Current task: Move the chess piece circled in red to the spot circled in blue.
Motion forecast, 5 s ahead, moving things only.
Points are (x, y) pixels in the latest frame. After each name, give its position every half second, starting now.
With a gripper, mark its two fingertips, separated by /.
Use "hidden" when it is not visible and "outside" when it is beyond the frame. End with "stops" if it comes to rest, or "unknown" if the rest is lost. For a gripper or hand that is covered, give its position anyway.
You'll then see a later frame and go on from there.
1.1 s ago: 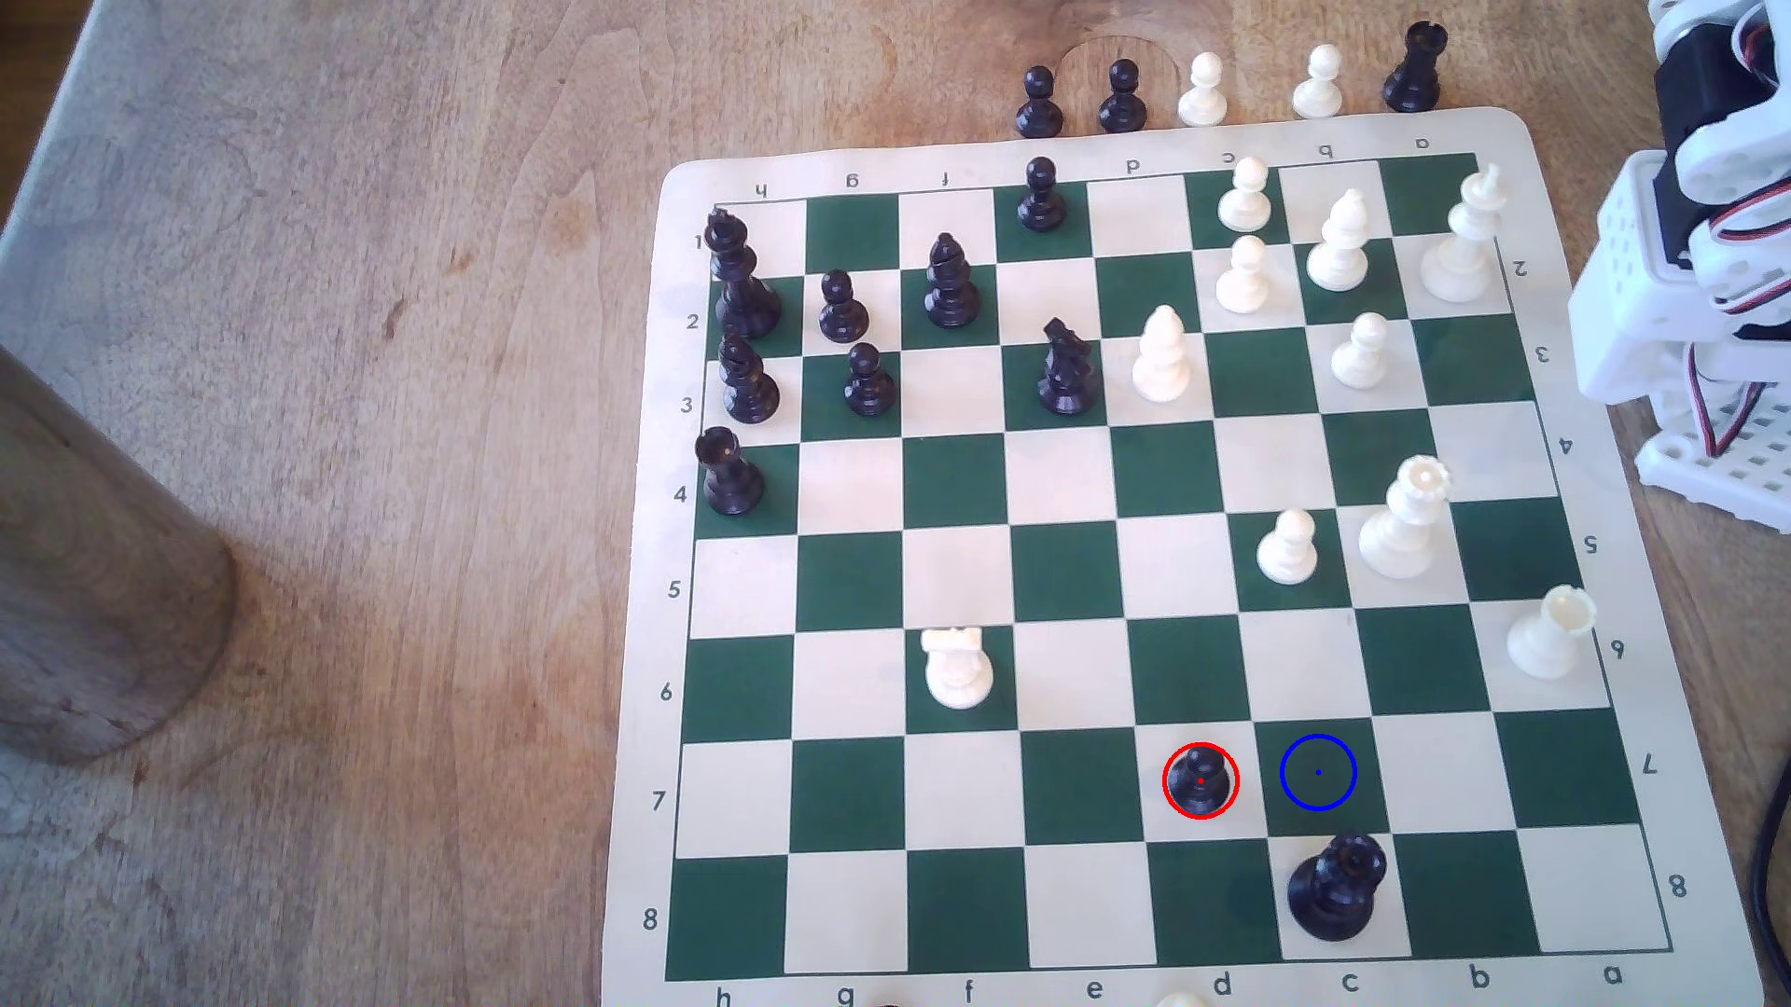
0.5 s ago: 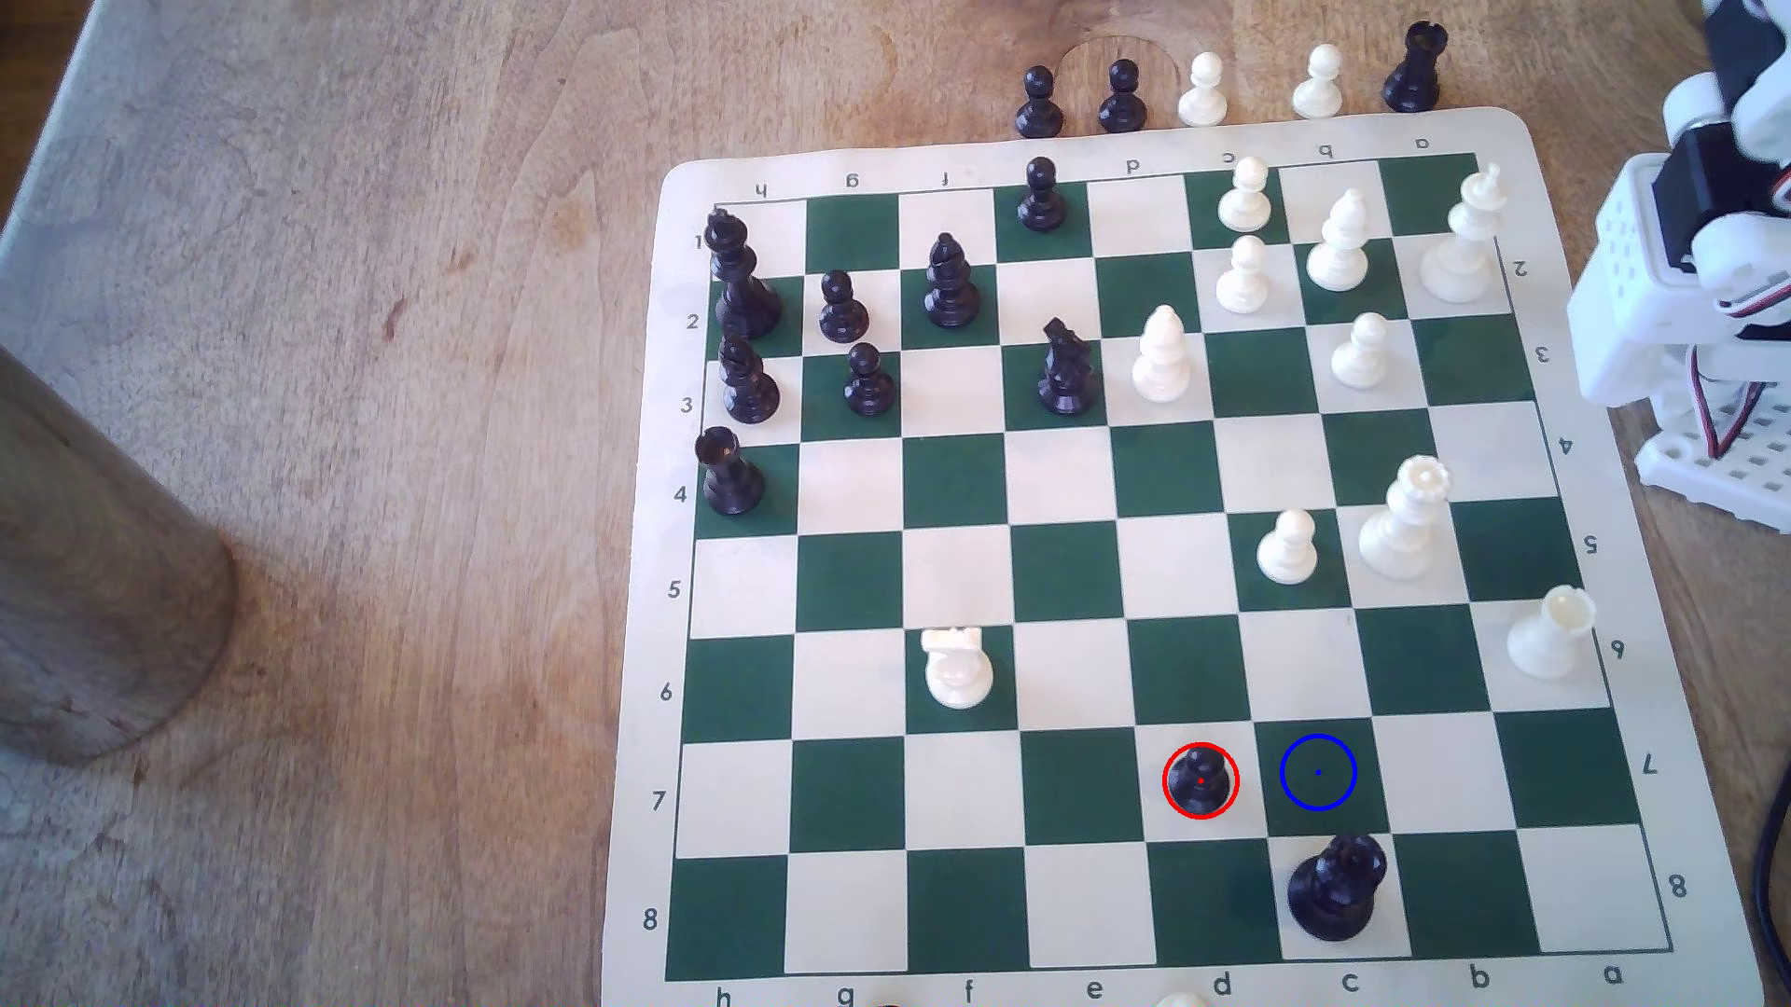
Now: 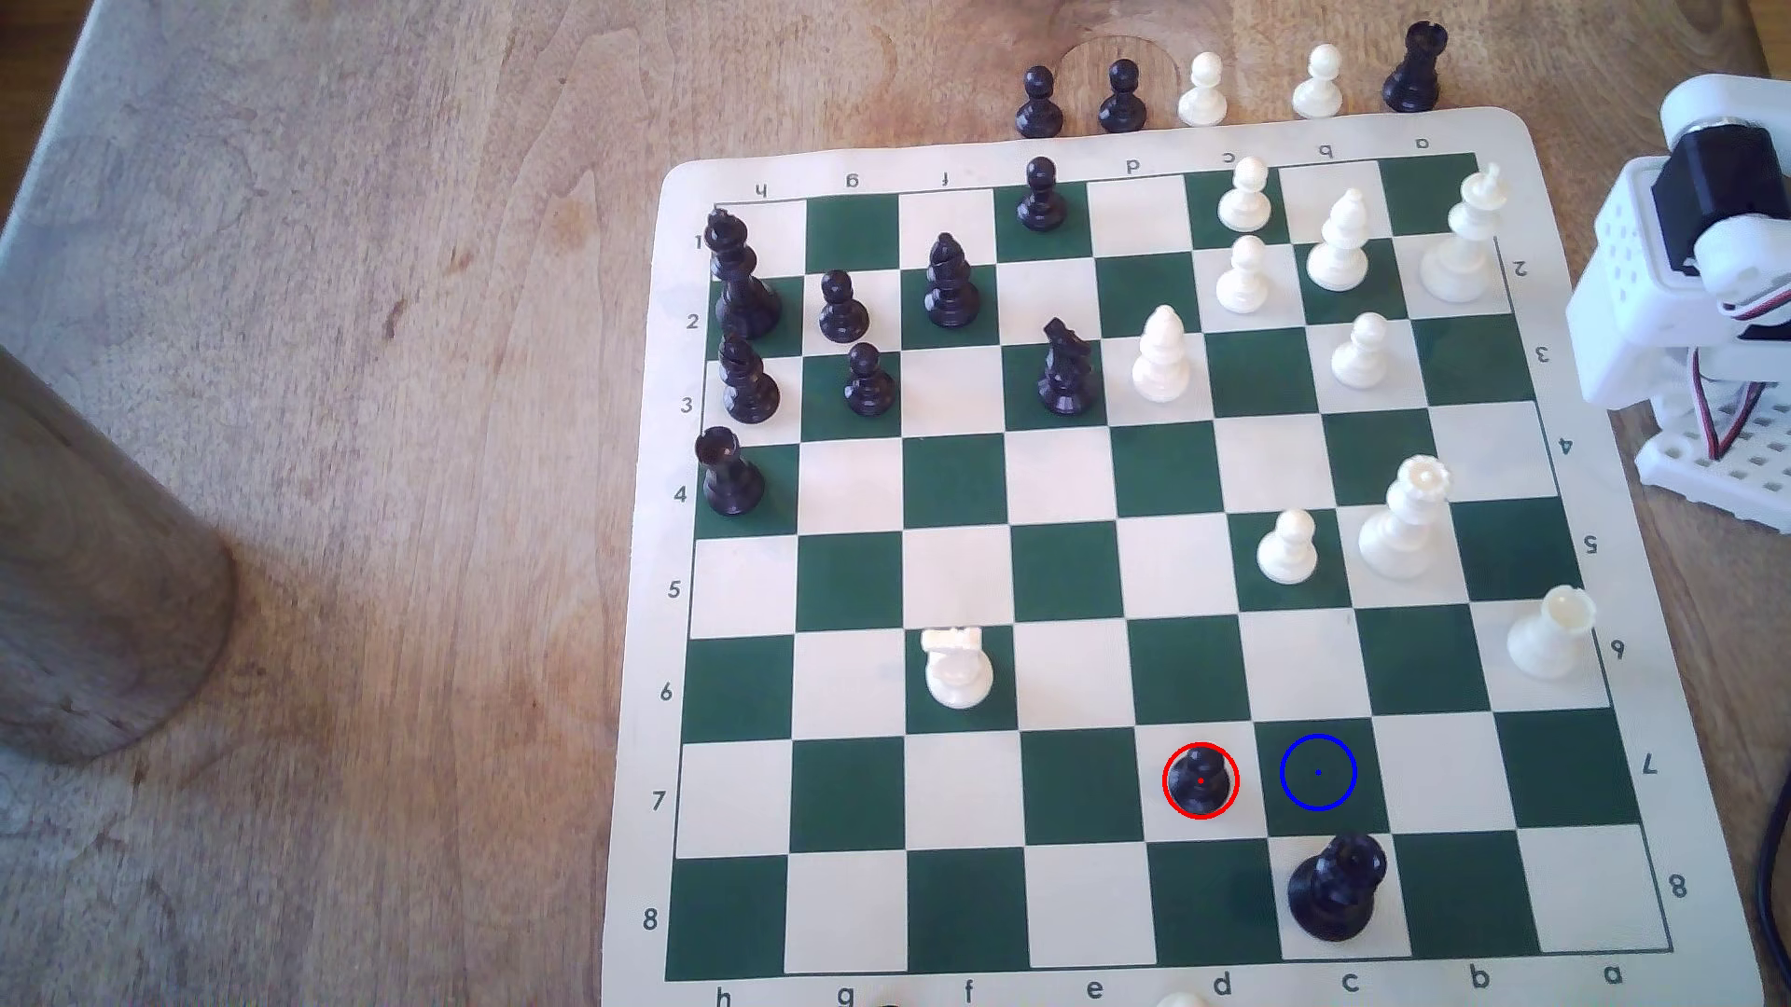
black pawn: (1201, 778) (1201, 778) (1201, 778) (1201, 778) hidden hidden hidden hidden hidden (1336, 724) (1312, 764)
gripper: outside (1265, 230)/(1265, 230) (1243, 512)/(1243, 513) (1244, 651)/(1246, 669) (1206, 725)/(1213, 784) (1177, 748)/(1179, 778) (1196, 739)/(1200, 790) (1211, 745)/(1213, 763) (1282, 619)/(1286, 637) (1344, 707)/(1351, 725) (1315, 742)/(1321, 760)

